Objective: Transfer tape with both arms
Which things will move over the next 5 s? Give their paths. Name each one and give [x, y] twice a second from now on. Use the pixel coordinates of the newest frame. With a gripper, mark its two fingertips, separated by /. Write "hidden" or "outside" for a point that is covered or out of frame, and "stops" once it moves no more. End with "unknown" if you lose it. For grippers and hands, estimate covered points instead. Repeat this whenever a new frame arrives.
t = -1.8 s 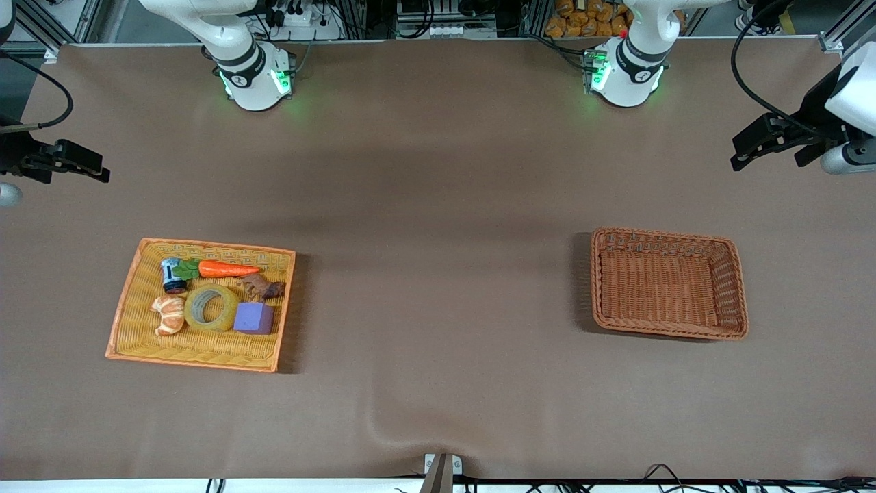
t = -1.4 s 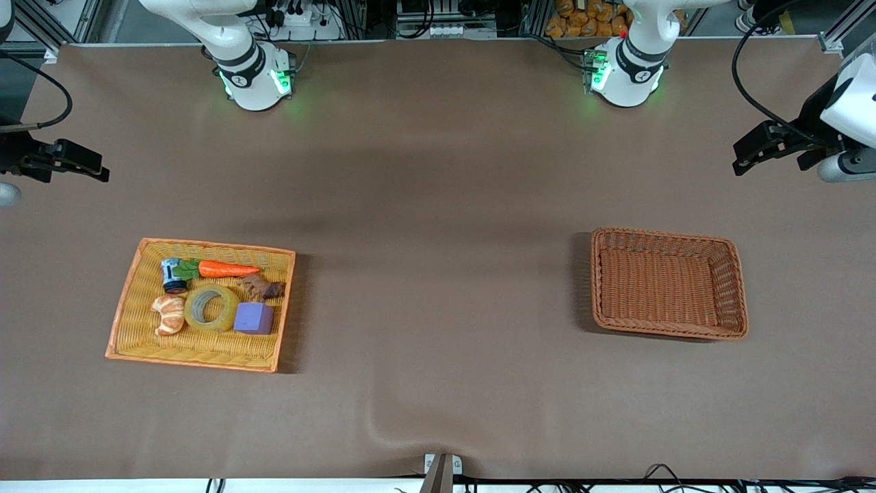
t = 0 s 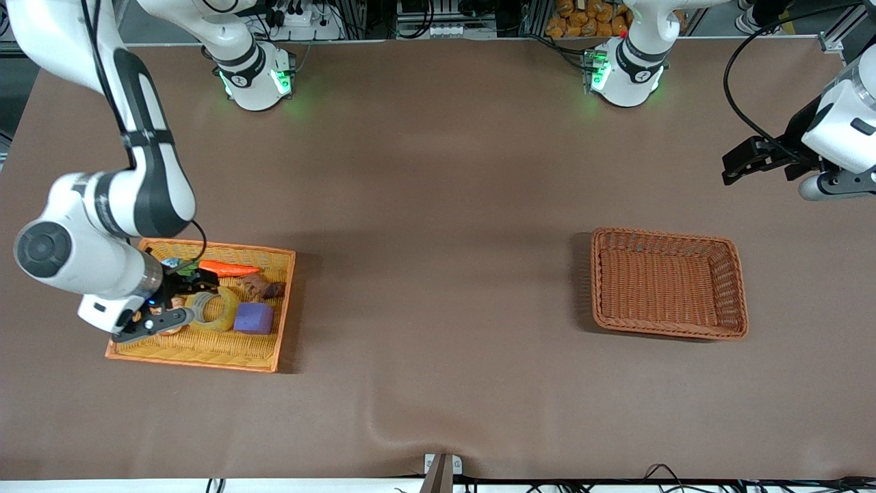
yellow tape roll: [211, 308] [211, 308] [211, 308] [249, 299] [312, 284] [376, 269] [398, 267] [413, 266] [422, 266] stops
robot's left gripper: [728, 180]/[785, 175] [723, 183]/[780, 179] [722, 183]/[779, 179] [721, 183]/[777, 179] [718, 185]/[775, 181] [715, 188]/[771, 184] [714, 190]/[769, 186] [709, 195]/[764, 191] [653, 208]/[707, 210] [548, 244]/[595, 246] [456, 259]/[496, 259]
robot's right gripper: [170, 305]/[213, 291] [189, 322]/[221, 298] [204, 315]/[233, 292] [221, 305]/[229, 299] [213, 299]/[220, 292] [368, 255]/[377, 251] [436, 259]/[444, 257] [429, 262]/[450, 260] [284, 259]/[331, 264] [161, 232]/[212, 235] [61, 201]/[116, 200]

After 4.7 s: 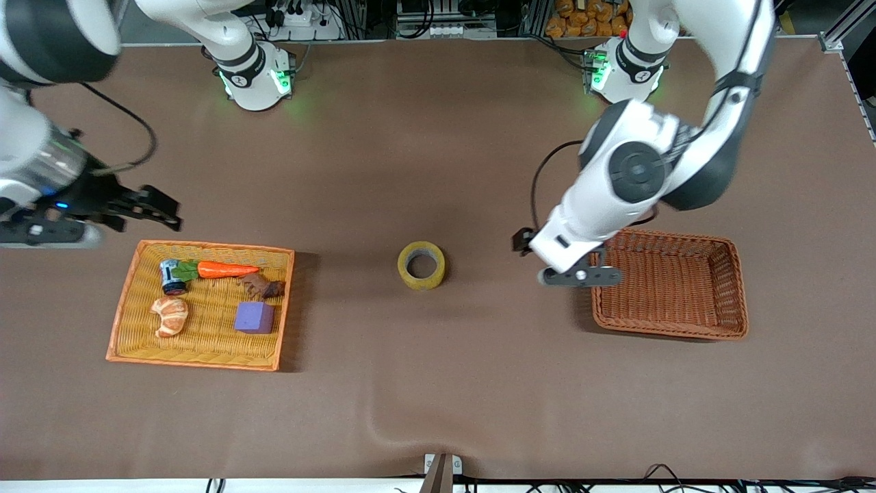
yellow tape roll: [422, 266] [422, 266] [422, 266] [422, 266] [426, 270] [497, 288] [584, 288] [638, 279] [655, 277] stops
robot's left gripper: [521, 252]/[566, 252] [438, 260]/[476, 260] [424, 260]/[460, 261] [427, 260]/[448, 261] [440, 270]/[449, 271] [511, 287]/[521, 286] [612, 289]/[622, 290] [664, 285]/[674, 287] [674, 282]/[683, 285] [674, 282]/[694, 288] [676, 283]/[715, 292]
robot's right gripper: [124, 227]/[176, 226] [57, 190]/[111, 188] [43, 174]/[96, 170] [49, 168]/[101, 162] [40, 178]/[94, 172] [26, 193]/[83, 187] stops

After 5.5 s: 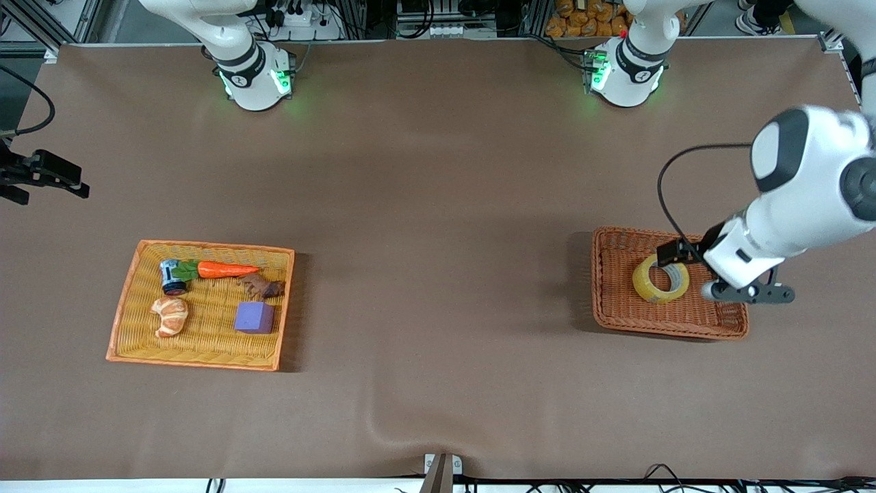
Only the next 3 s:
robot's left gripper: [662, 264]/[707, 267] [713, 230]/[767, 230] [732, 185]/[793, 185] [742, 187]/[802, 185] [742, 182]/[802, 180] [747, 181]/[808, 180] [749, 180]/[810, 181]

